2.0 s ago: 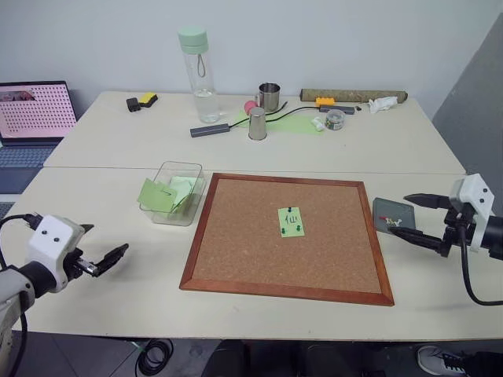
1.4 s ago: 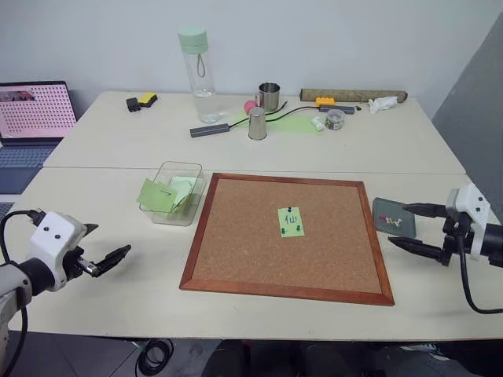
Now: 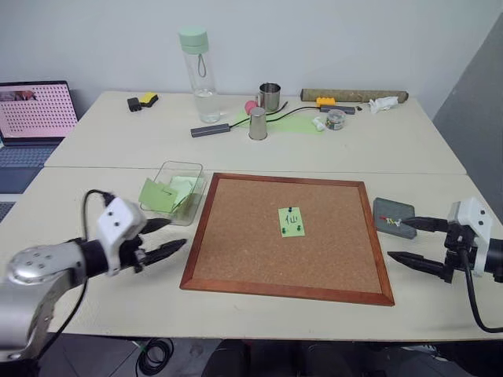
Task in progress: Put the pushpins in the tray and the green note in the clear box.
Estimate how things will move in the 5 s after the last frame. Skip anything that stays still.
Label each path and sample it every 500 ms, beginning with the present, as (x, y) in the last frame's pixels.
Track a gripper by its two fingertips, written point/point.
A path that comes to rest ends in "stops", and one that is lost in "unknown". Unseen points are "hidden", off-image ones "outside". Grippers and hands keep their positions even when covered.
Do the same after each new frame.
blue pushpin: (289, 210) (289, 210) (289, 210) (289, 210) (289, 210) (287, 205) (287, 199) (309, 198) (376, 211) (382, 210) (384, 210)
left gripper: (171, 221)/(187, 240) (240, 238)/(243, 244) (260, 236)/(262, 239) stops
right gripper: (401, 221)/(387, 253) (353, 201)/(339, 233) (301, 193)/(292, 221) (289, 195)/(283, 214) (287, 205)/(285, 210) (284, 202)/(283, 205) (285, 195)/(284, 198) (307, 195)/(306, 197) (376, 208)/(373, 212) (391, 203)/(380, 215) (350, 204)/(341, 221)

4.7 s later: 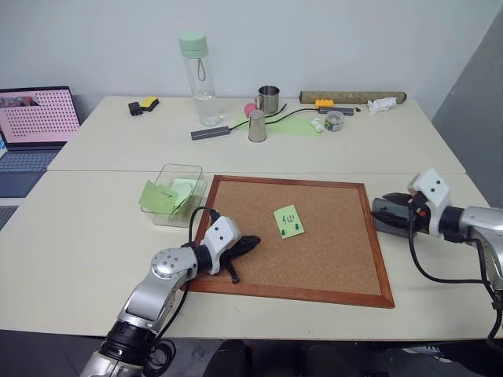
green pushpin: (296, 226) (296, 226) (296, 226) (294, 226) (298, 222) (336, 218) (374, 213) (387, 211) stops
right gripper: (382, 196)/(371, 213) (329, 209)/(321, 227) (296, 217)/(290, 235) (292, 221)/(289, 229) (296, 220)/(294, 222) (335, 215)/(334, 218) (374, 211)/(373, 214) (383, 201)/(374, 212) (331, 204)/(320, 224) (279, 221)/(274, 237) (278, 226)/(276, 232)

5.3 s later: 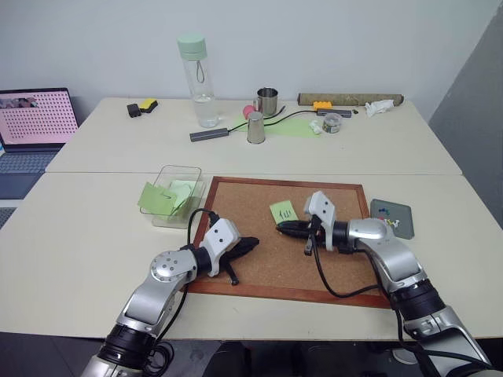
green paper note: (284, 216) (292, 198) (286, 193) (283, 195) (281, 197) (278, 200) (279, 206) (283, 209) (251, 193) (159, 160) (171, 194)
blue pushpin: (384, 210) hidden hidden hidden hidden hidden hidden (390, 212) hidden (395, 214) hidden
green pushpin: (387, 211) hidden hidden hidden hidden hidden hidden (395, 214) hidden (398, 217) hidden
green pushpin: (280, 227) (288, 212) (283, 211) (280, 214) (278, 214) (276, 200) (351, 196) (406, 217) hidden (403, 218) hidden
left gripper: (258, 240)/(259, 242) (251, 219)/(257, 222) (265, 200)/(277, 202) (288, 189)/(296, 189) (284, 192)/(287, 192) (282, 194)/(284, 194) (285, 199)/(287, 200) (291, 202)/(292, 204) (259, 187)/(260, 188) (164, 157)/(167, 158) (161, 154)/(179, 157)
right gripper: (277, 225)/(276, 229) (285, 210)/(284, 215) (280, 209)/(278, 214) (277, 211)/(276, 216) (275, 210)/(273, 216) (274, 197)/(273, 202) (348, 193)/(348, 198) (403, 208)/(399, 216) (385, 182)/(369, 205) (325, 169)/(318, 202) (320, 172)/(315, 207)

